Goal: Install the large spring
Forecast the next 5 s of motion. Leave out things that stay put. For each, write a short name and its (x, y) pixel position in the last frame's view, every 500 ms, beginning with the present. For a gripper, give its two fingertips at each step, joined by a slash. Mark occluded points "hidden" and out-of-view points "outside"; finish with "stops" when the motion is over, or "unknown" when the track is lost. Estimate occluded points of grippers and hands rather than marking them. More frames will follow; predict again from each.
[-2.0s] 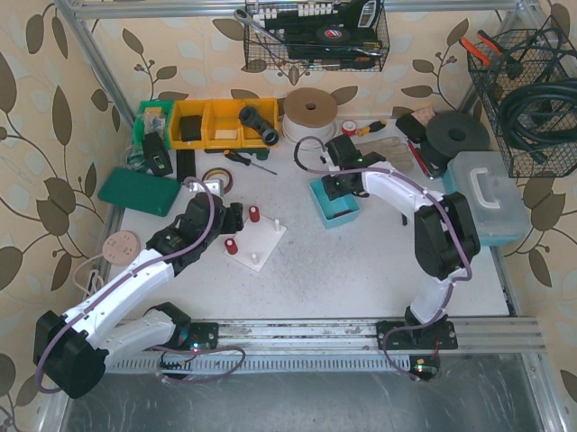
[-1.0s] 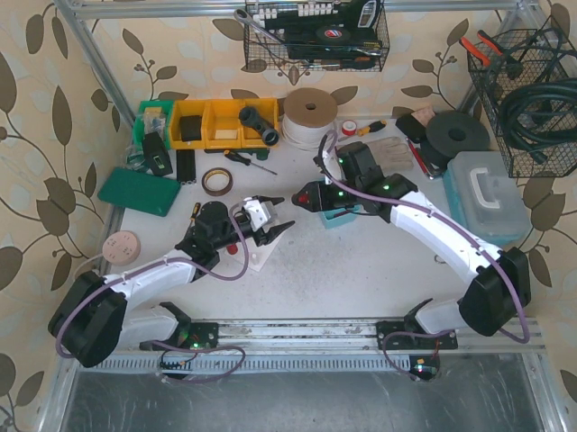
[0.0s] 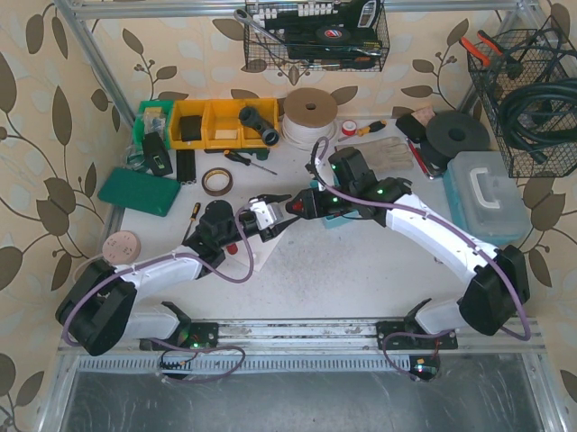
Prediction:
large red spring: (297, 206) (295, 208) (293, 211) (274, 215) (253, 220) (253, 251) hidden hidden hidden (253, 259) (253, 259)
robot's left gripper: (290, 197)/(299, 217) (295, 203)/(299, 213) (295, 206)/(298, 216) (268, 201)/(275, 209) (248, 220)/(257, 225) (247, 245)/(255, 249) (247, 246)/(255, 250) (249, 251)/(257, 255) (248, 251)/(259, 256) (239, 234)/(260, 243) (222, 204)/(252, 212)
robot's right gripper: (288, 208)/(301, 206) (286, 210)/(299, 208) (285, 211)/(303, 208) (306, 194)/(336, 185) (325, 201)/(357, 190) (325, 197)/(357, 186) (324, 196)/(356, 185) (324, 197)/(356, 185) (324, 197)/(356, 185) (326, 198)/(359, 187) (325, 196)/(347, 187)

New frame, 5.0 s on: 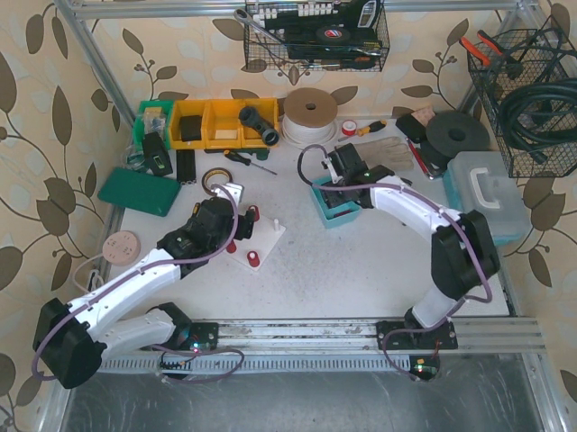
large red spring: (343, 214) (343, 214) (343, 214) (343, 214) (343, 214) (343, 214) (342, 214) (340, 211) (337, 205) (335, 201) (334, 198)
robot's left gripper: (222, 204)/(252, 212) (222, 210)/(251, 217) (227, 218)/(255, 226) (235, 221)/(261, 225) (234, 217)/(262, 215) (229, 210)/(259, 217) (235, 201)/(262, 214) (233, 200)/(260, 213) stops
robot's right gripper: (325, 195)/(347, 187) (323, 205)/(342, 197) (322, 197)/(339, 189) (323, 192)/(339, 185) (331, 201)/(345, 194) (329, 204)/(342, 199) (334, 216)/(351, 209) (332, 212)/(347, 208) (325, 198)/(342, 194) (322, 203)/(342, 197) (324, 203)/(343, 198)

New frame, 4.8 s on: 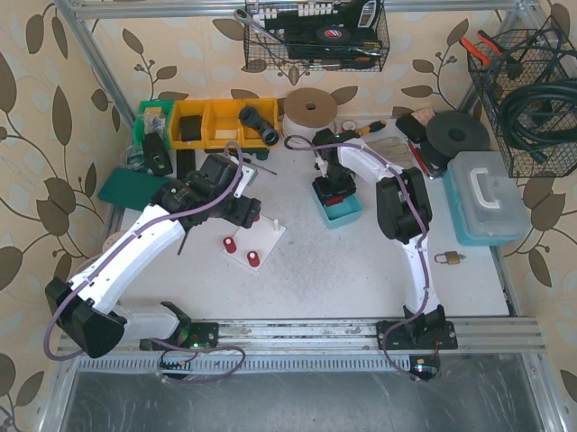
large red spring: (334, 199) (334, 196) (334, 190) (325, 179) (300, 181) (292, 182) (291, 182) (288, 182) (280, 185) (272, 194) hidden
robot's left gripper: (231, 198)/(258, 211) (230, 197)/(257, 210) (237, 185)/(261, 197) (259, 176)/(275, 192) (282, 168)/(298, 191) (289, 166)/(301, 186) (290, 174)/(299, 188) (288, 176)/(294, 185) (277, 185)/(283, 192) (268, 193)/(276, 197) (269, 202)/(276, 206)
robot's right gripper: (322, 204)/(342, 198) (326, 201)/(340, 198) (327, 192)/(342, 188) (314, 178)/(330, 178) (289, 174)/(301, 178) (283, 178)/(296, 183) (283, 177)/(295, 181) (281, 177)/(293, 182) (308, 160)/(335, 170) (340, 168)/(372, 174) (340, 170)/(372, 175)

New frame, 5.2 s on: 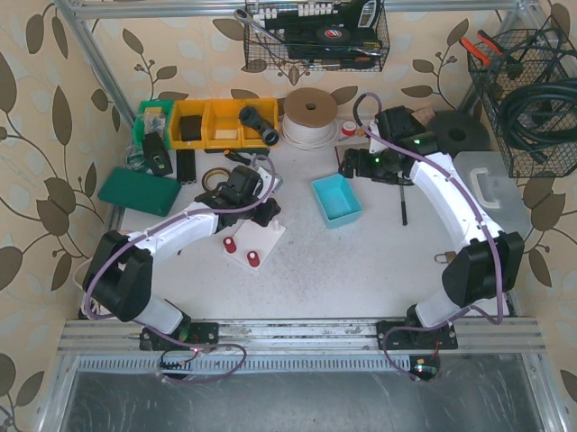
robot's left gripper: (271, 205)/(279, 210) (273, 214)/(281, 219) (273, 212)/(281, 217) (274, 214)/(281, 219) (274, 217)/(281, 222) (273, 217)/(280, 223) (274, 218)/(281, 224) (271, 217)/(285, 228) (270, 192)/(291, 207) (237, 183)/(264, 196) (184, 205)/(213, 208)
robot's right gripper: (340, 170)/(372, 175) (340, 170)/(371, 175) (342, 169)/(374, 175) (343, 170)/(375, 176) (342, 171)/(374, 177) (342, 171)/(373, 177) (341, 171)/(372, 177) (341, 172)/(372, 177) (350, 164)/(383, 167) (375, 156)/(413, 157) (380, 191)/(416, 187)

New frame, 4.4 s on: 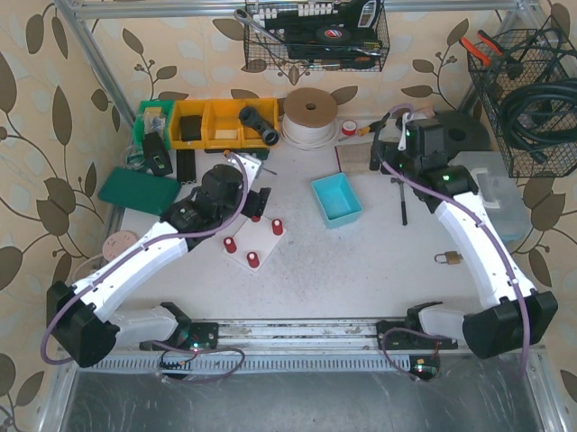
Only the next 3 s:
robot's left gripper: (242, 178)/(269, 191) (196, 204)/(225, 209) (182, 201)/(211, 204) (173, 201)/(201, 203) (170, 204)/(198, 205) (169, 204)/(197, 204) unknown
robot's right gripper: (373, 149)/(411, 151) (380, 186)/(417, 182) (382, 199)/(416, 195) (386, 194)/(419, 191) stops

